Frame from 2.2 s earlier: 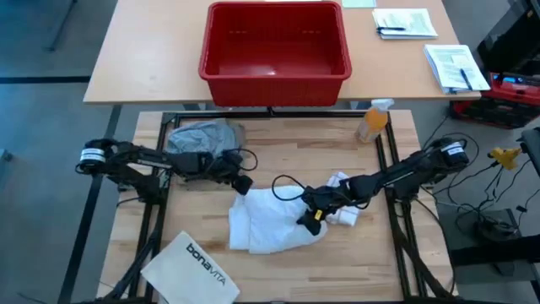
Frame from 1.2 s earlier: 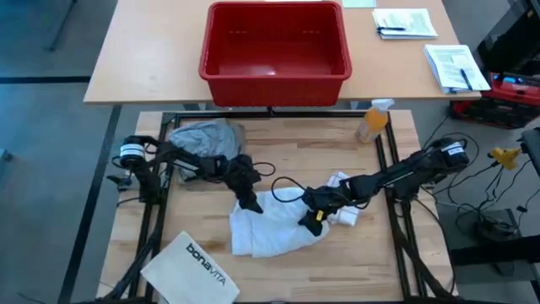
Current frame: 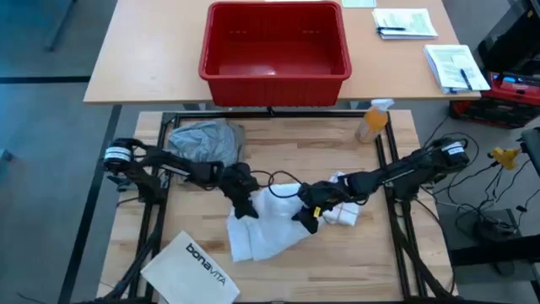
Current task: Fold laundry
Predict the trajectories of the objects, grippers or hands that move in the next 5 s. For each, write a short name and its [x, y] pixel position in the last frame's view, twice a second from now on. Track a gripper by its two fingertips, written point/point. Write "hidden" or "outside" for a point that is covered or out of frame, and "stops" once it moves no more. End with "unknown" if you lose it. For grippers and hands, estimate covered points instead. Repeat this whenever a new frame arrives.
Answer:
white towel: [270, 221] [251, 198] [228, 162] [214, 149] [207, 143] [207, 144] [208, 145] [209, 146] stops
left gripper: [255, 218]/[259, 217] [234, 201]/[238, 200] [217, 170]/[221, 166] [211, 151]/[216, 146] [207, 141]/[211, 136] [207, 142]/[211, 138] [209, 142]/[212, 135] [210, 142]/[213, 133] [212, 144]/[213, 132] [213, 149]/[214, 137] [219, 148]/[223, 136]
right gripper: [291, 218]/[294, 221] [275, 197]/[279, 199] [251, 164]/[255, 166] [233, 147]/[237, 149] [225, 137]/[229, 140] [228, 135]/[232, 138] [223, 131]/[228, 133] [219, 127]/[224, 129] [216, 123]/[222, 126] [228, 125]/[234, 129] [257, 130]/[266, 141]

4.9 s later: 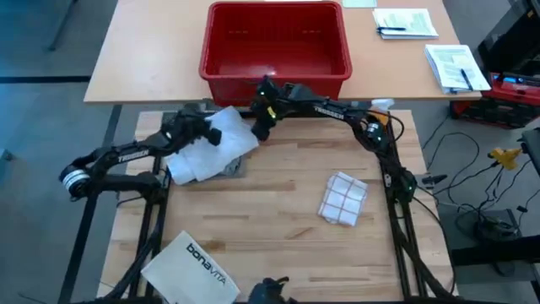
white towel: [210, 147] [215, 158] [227, 176] [242, 196] [253, 211] [254, 211] [253, 211] [252, 214] [251, 214] [248, 212] [246, 211]
grey cloth: [208, 152] [216, 163] [228, 182] [242, 202] [252, 218] [252, 218] [252, 218] [252, 220] [251, 220] stops
left gripper: [218, 145]/[221, 133] [227, 160]/[230, 148] [238, 182]/[241, 170] [249, 207]/[252, 193] [251, 227]/[260, 208] [224, 231]/[245, 217] [228, 225]/[246, 213] [234, 228]/[251, 219] [233, 228]/[250, 220] [234, 225]/[249, 216] [233, 214]/[253, 201]
right gripper: [251, 130]/[260, 140] [279, 130]/[290, 143] [299, 150]/[308, 160] [317, 174]/[324, 180] [326, 203]/[330, 204] [304, 237]/[308, 241] [283, 244]/[288, 248] [276, 234]/[281, 240] [270, 230]/[277, 237] [265, 227]/[274, 237] [266, 227]/[274, 238]

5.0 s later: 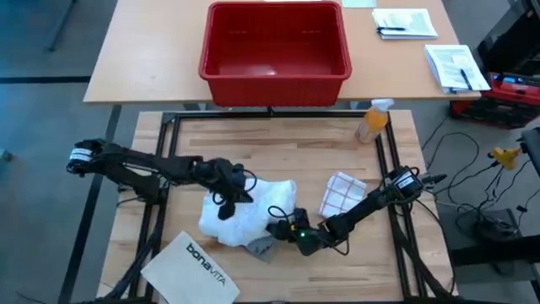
left gripper: [233, 214]/[253, 201] [237, 224]/[260, 211] [243, 227]/[262, 212] [246, 228]/[262, 213] [247, 230]/[265, 214] [244, 235]/[265, 219] [249, 240]/[268, 226] [244, 236]/[265, 223] [230, 228]/[252, 217] [220, 219]/[237, 208] [210, 209]/[222, 199]
right gripper: [266, 227]/[274, 238] [266, 227]/[274, 238] [265, 227]/[274, 238] [265, 226]/[274, 237] [264, 226]/[273, 237] [264, 226]/[273, 237] [265, 227]/[274, 238] [264, 223]/[273, 233] [261, 220]/[269, 228] stops

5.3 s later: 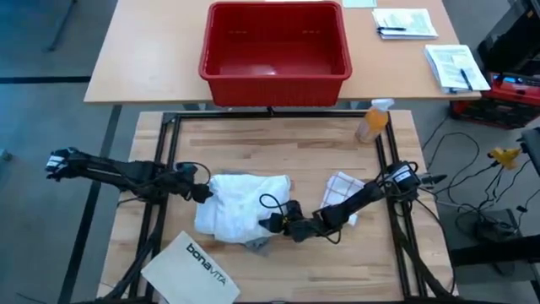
white towel: [242, 207] [243, 209] [245, 211] [246, 213] [248, 214] [250, 206] [254, 191] [269, 155] [281, 116] [284, 85] [284, 57]
grey cloth: [245, 213] [245, 213] [246, 215] [247, 216] [248, 217] [250, 208] [254, 193] [267, 156] [278, 119] [281, 89] [281, 61]
left gripper: [203, 203]/[213, 194] [212, 209]/[219, 203] [218, 214]/[223, 206] [221, 216]/[226, 208] [222, 215]/[227, 210] [224, 209]/[229, 205] [228, 198]/[232, 195] [245, 166]/[249, 164] [258, 131]/[263, 128] [262, 102]/[266, 99] [264, 76]/[268, 72]
right gripper: [258, 222]/[264, 228] [257, 223]/[263, 228] [257, 224]/[263, 229] [257, 224]/[262, 230] [259, 227]/[263, 231] [262, 218]/[266, 222] [268, 203]/[272, 206] [279, 168]/[283, 172] [289, 130]/[292, 134] [290, 100]/[293, 104] [289, 72]/[292, 76]

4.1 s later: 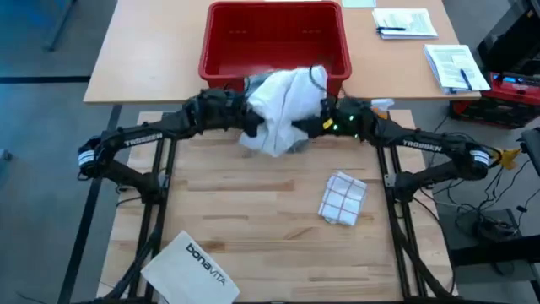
white towel: [283, 108] [284, 80] [284, 51] [283, 39] [281, 53] [278, 72] [276, 98] [273, 125] [271, 128] [271, 130] [274, 131]
grey cloth: [280, 111] [281, 83] [281, 55] [281, 44] [279, 58] [277, 77] [277, 104] [275, 129] [274, 132] [275, 134] [276, 137]
red plastic bin: [275, 53] [275, 53] [275, 53] [275, 55] [276, 59] [277, 69] [278, 90] [276, 117] [275, 122] stops
left gripper: [261, 123]/[265, 121] [262, 97]/[267, 93] [264, 71]/[268, 66] [265, 58]/[269, 53] [264, 67]/[269, 62] [263, 83]/[268, 77] [262, 109]/[266, 104] [260, 132]/[264, 127] [257, 129]/[261, 124] [247, 131]/[254, 124] [250, 122]/[250, 113]
right gripper: [291, 122]/[294, 127] [290, 94]/[293, 98] [288, 66]/[292, 70] [288, 54]/[291, 58] [287, 67]/[291, 70] [287, 85]/[291, 88] [288, 112]/[292, 115] [284, 134]/[289, 137] [282, 136]/[286, 138] [291, 137]/[295, 140] [298, 127]/[307, 136]

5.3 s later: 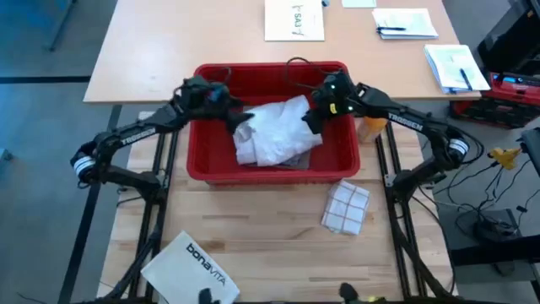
left gripper: [255, 115]/[248, 104] [255, 131]/[256, 121] [252, 145]/[259, 136] [236, 149]/[240, 142] [221, 152]/[221, 148] [220, 178]/[221, 175] [219, 204]/[220, 203] [215, 209]/[217, 207] [215, 208]/[216, 207] [211, 197]/[213, 195] [201, 185]/[203, 183]
right gripper: [301, 118]/[315, 133] [295, 130]/[307, 143] [292, 143]/[302, 153] [305, 156]/[312, 163] [317, 169]/[321, 172] [324, 196]/[328, 198] [331, 222]/[334, 223] [344, 212]/[348, 213] [356, 205]/[359, 207] [357, 200]/[360, 203] [350, 196]/[354, 198]

